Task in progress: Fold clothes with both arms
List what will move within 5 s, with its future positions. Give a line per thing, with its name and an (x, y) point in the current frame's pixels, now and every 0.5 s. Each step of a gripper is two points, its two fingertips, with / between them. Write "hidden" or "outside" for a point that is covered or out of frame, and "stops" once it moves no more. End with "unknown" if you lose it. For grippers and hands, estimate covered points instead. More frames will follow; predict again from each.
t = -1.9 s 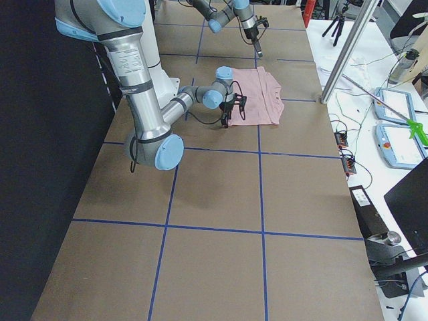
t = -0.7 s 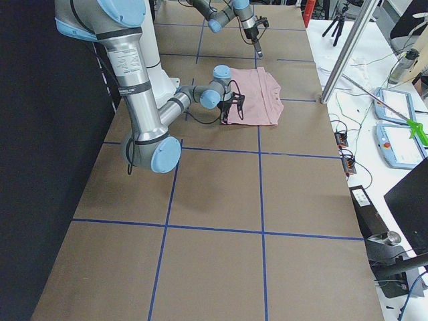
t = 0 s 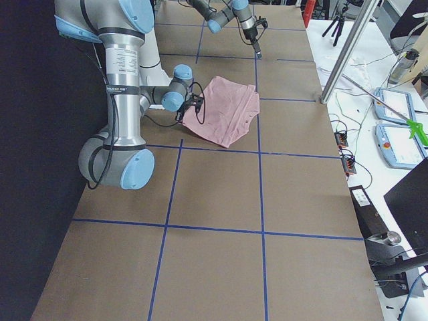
pink shirt: (223, 111) (217, 113) (211, 114) (209, 115) (209, 115) (209, 115) (209, 115) (209, 115) (209, 115) (210, 113) (217, 108)
robot's left gripper: (257, 53)/(259, 58) (254, 56)/(257, 61) (239, 62)/(243, 67) (214, 73)/(220, 79) (209, 76)/(215, 83) (208, 77)/(214, 84) (209, 78)/(215, 84) (210, 79)/(214, 84) (212, 82)/(212, 82) (218, 79)/(218, 79) (232, 75)/(232, 75)
robot's right gripper: (181, 122)/(181, 122) (164, 118)/(162, 123) (188, 96)/(183, 108) (208, 79)/(202, 94) (211, 77)/(205, 92) stops

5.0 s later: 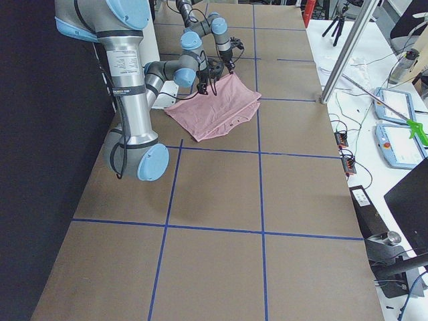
pink shirt: (215, 108) (227, 104) (240, 100) (249, 96) stops
robot's left gripper: (230, 74)/(230, 75) (255, 73)/(255, 73) (276, 71)/(276, 71) (285, 75)/(285, 76) (284, 73)/(288, 76) (263, 67)/(269, 70) (235, 68)/(243, 73) (218, 74)/(226, 79) (211, 72)/(219, 78) (207, 73)/(215, 79) (207, 74)/(214, 80)

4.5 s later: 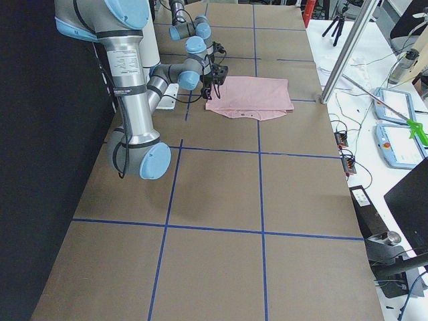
robot's right gripper: (216, 85)/(210, 99) (216, 85)/(210, 99) (216, 84)/(211, 99) (217, 84)/(211, 98) (216, 84)/(210, 98) (215, 91)/(208, 103) (217, 98)/(210, 109) (219, 103)/(212, 113) (219, 104)/(211, 114) (219, 105)/(212, 114) (216, 108)/(214, 111)

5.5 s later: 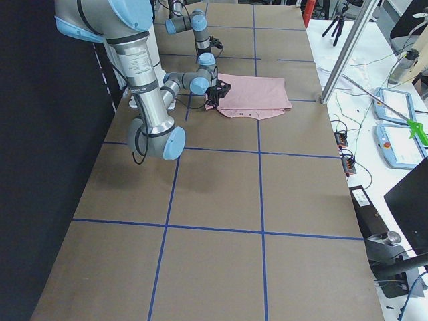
pink shirt: (248, 96) (243, 95) (238, 94) (240, 95) (242, 95) (247, 96) (252, 96) (257, 96) stops
robot's left gripper: (209, 75)/(209, 75) (207, 73)/(207, 73) (197, 67)/(197, 67) (197, 65)/(197, 65) (211, 66)/(211, 66) (225, 64)/(225, 65) (259, 67)/(259, 67) (273, 62)/(278, 66) (272, 56)/(278, 61) (276, 27)/(279, 32) (272, 1)/(271, 7)
robot's right gripper: (215, 108)/(215, 108) (213, 103)/(213, 103) (204, 99)/(204, 99) (205, 97)/(204, 98) (219, 99)/(218, 100) (230, 98)/(230, 98) (268, 97)/(267, 97) (289, 101)/(286, 108) (296, 98)/(292, 111) (304, 108)/(305, 122) (301, 155)/(307, 172)

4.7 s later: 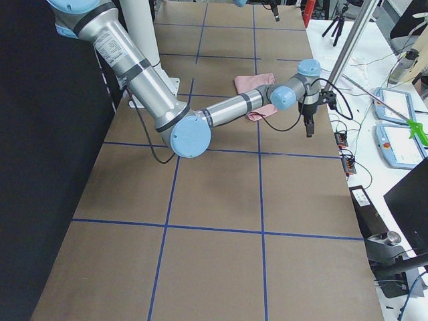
robot's left gripper: (275, 17)/(277, 23) outside/(267, 1) outside outside outside outside outside/(240, 0) outside/(239, 0) stops
robot's right gripper: (305, 122)/(309, 137) (293, 172)/(300, 192) (257, 189)/(261, 214) (245, 189)/(249, 214) (239, 197)/(242, 222) (236, 203)/(239, 228) (237, 202)/(239, 226) (241, 198)/(242, 222) stops

